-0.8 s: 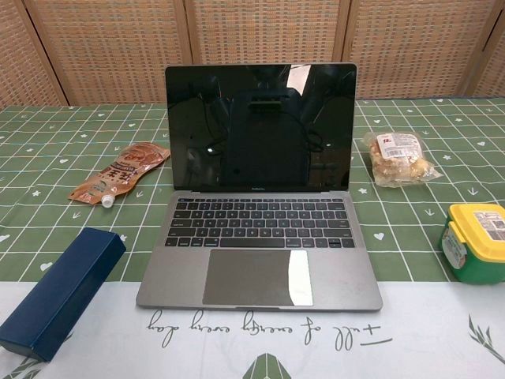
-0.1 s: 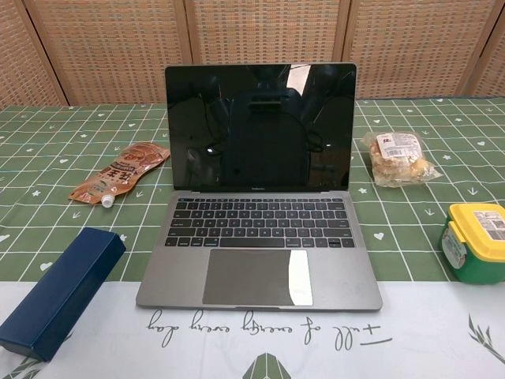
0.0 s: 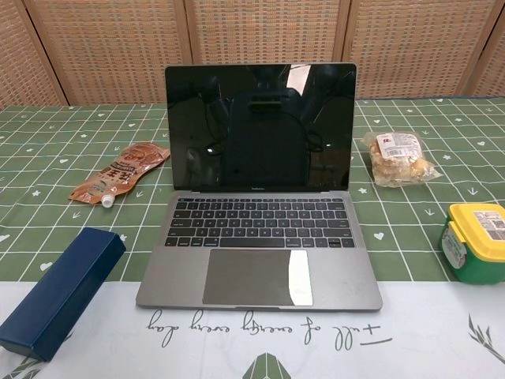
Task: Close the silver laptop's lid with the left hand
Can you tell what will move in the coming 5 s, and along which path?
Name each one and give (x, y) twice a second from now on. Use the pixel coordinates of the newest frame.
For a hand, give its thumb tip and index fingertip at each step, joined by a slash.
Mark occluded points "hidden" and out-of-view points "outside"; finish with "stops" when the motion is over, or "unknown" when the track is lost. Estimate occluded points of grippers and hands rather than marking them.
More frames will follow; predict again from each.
silver laptop: (260, 191) (260, 191) (260, 191) (260, 191) (260, 191) (264, 194) (266, 216) (266, 246) (266, 258) stops
left robot hand: outside outside (135, 42)/(182, 32) (220, 39)/(255, 42) (253, 49)/(274, 64) (265, 42)/(281, 72) (266, 73)/(284, 114) (248, 143)/(268, 187) (234, 196)/(253, 239) (230, 228)/(245, 270) (224, 240)/(239, 281)

